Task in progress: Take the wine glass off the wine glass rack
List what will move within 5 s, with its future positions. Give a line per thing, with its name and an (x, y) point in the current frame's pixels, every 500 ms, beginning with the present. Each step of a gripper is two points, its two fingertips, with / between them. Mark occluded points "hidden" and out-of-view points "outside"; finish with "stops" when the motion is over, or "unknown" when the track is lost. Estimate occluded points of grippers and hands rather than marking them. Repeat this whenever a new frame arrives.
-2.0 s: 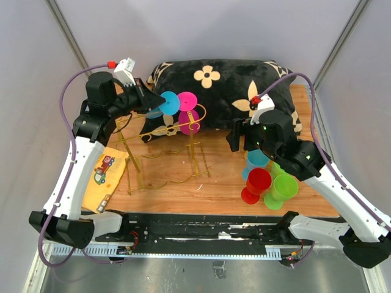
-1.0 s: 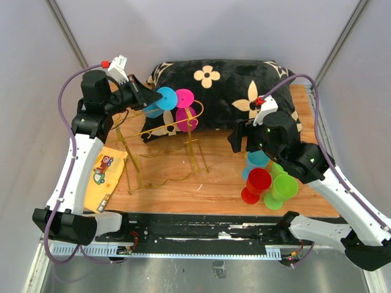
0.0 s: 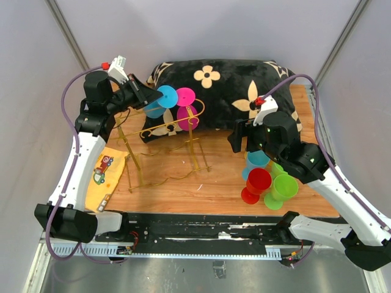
blue plastic wine glass: (159, 104) (156, 100) (150, 90) (156, 91) (194, 125) (218, 160) (217, 179) (218, 175) (219, 173) (226, 172) (227, 168)
robot's left gripper: (161, 93)/(161, 93) (159, 90)/(159, 90) (150, 84)/(150, 84) (150, 93)/(150, 93) (182, 135)/(182, 135) (214, 178)/(214, 178) (220, 188)/(220, 188) (220, 183)/(221, 183) (221, 182)/(221, 182) (219, 182)/(221, 186) (222, 186)/(223, 190)
robot's right gripper: (229, 137)/(251, 132) (230, 138)/(252, 133) (233, 137)/(254, 132) (234, 145)/(252, 138) (241, 147)/(257, 140) (259, 148)/(276, 144) (250, 172)/(262, 162) (232, 187)/(236, 178) (229, 187)/(230, 185) (232, 185)/(232, 184) (235, 182)/(235, 182)

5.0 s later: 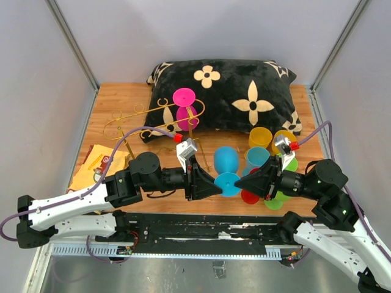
blue plastic wine glass: (227, 168) (226, 165) (224, 172) (224, 185) (222, 188) (220, 191) (218, 189) (234, 169) (229, 146) stops
robot's left gripper: (222, 186)/(223, 190) (226, 186)/(226, 187) (219, 204)/(219, 204) (211, 214)/(210, 214) (208, 214)/(208, 214) (204, 214)/(204, 215) (200, 209)/(199, 214) (200, 186)/(199, 216) (200, 177)/(206, 205) (195, 171)/(206, 196) (192, 155)/(208, 175)
robot's right gripper: (235, 182)/(235, 182) (234, 181)/(235, 178) (248, 156)/(259, 151) (238, 169)/(253, 161) (228, 173)/(241, 164) (225, 180)/(229, 172) (224, 178)/(224, 177) (233, 164)/(234, 164) (226, 143)/(227, 142) (219, 135)/(220, 135) (219, 140)/(221, 139)

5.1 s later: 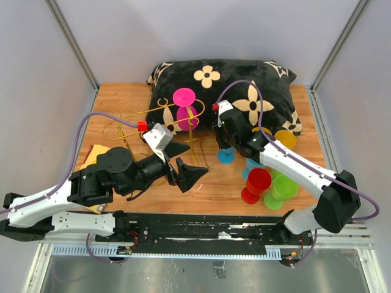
pink plastic wine glass: (186, 110) (186, 110) (186, 110) (186, 110) (186, 110) (186, 110) (185, 108) (175, 100) (174, 95) (173, 91) (172, 90)
robot's left gripper: (191, 147)/(208, 167) (179, 128)/(201, 143) (161, 92)/(185, 100) (169, 88)/(188, 95) (172, 83)/(186, 85) (175, 90)/(184, 92) (178, 94)/(183, 95) (180, 88)/(182, 88) (180, 83)/(180, 83) (176, 80)/(176, 80) (173, 76)/(173, 76)
robot's right gripper: (218, 139)/(223, 137) (217, 135)/(230, 129) (224, 151)/(240, 142) (230, 159)/(244, 147) (232, 163)/(245, 151) (231, 165)/(243, 154) (229, 165)/(241, 154) (229, 164)/(241, 154) (230, 165)/(243, 155) stops

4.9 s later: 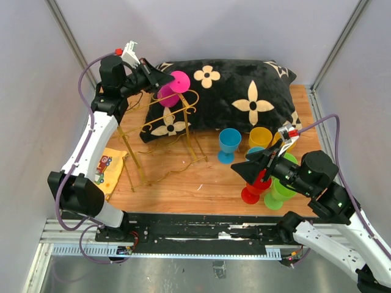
pink plastic wine glass: (172, 90) (172, 89) (170, 91) (167, 88) (166, 87) (166, 88) (167, 86) (167, 83) (165, 82) (165, 84) (155, 78)
gold wire wine glass rack: (158, 137) (157, 136) (156, 136) (154, 134) (153, 133) (153, 133) (153, 132) (153, 131) (153, 130) (154, 133) (156, 136)
robot's left gripper: (173, 77)/(173, 77) (171, 75)/(171, 75) (167, 77)/(167, 77) (164, 74)/(164, 74) (161, 73)/(161, 73) (159, 74)/(159, 74) (157, 71)/(157, 71) (157, 68)/(157, 68) (161, 67)/(161, 67) (162, 67)/(162, 66) (154, 61)/(154, 61)

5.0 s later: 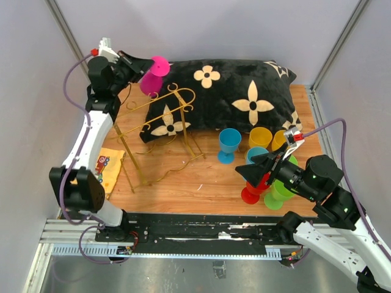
pink plastic wine glass: (154, 78) (158, 76) (210, 141) (217, 153) (223, 152) (225, 151) (225, 155) (223, 181) (221, 184) (228, 176) (232, 172)
robot's left gripper: (152, 60)/(152, 60) (156, 77)/(156, 77) (210, 152)/(210, 152) (220, 161)/(220, 161) (221, 159)/(223, 166) (222, 173)/(223, 177) (220, 183)/(220, 184) (207, 211)/(207, 211) (201, 210)/(201, 211) (200, 189)/(199, 216) (190, 181)/(192, 210)
robot's right gripper: (237, 166)/(251, 157) (233, 162)/(248, 154) (248, 160)/(259, 147) (230, 170)/(234, 159) (232, 169)/(233, 168) (232, 168)/(232, 167) (237, 165)/(245, 153) (230, 156)/(243, 150) (222, 169)/(223, 166) (229, 168)/(229, 168) (231, 168)/(232, 168)

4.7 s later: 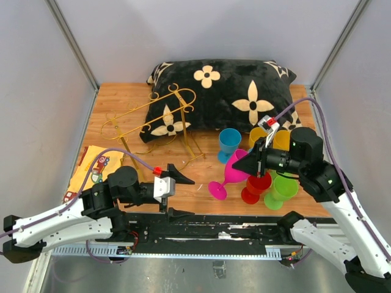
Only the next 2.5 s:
robot's left gripper: (195, 184)/(195, 214) (190, 177)/(193, 206) (190, 173)/(196, 201) (188, 169)/(195, 195) (188, 140)/(202, 163) (154, 92)/(180, 103)
robot's right gripper: (233, 165)/(233, 165) (226, 168)/(227, 168) (222, 168)/(223, 167) (219, 169)/(227, 163) (240, 146)/(265, 133) (281, 121)/(311, 119)

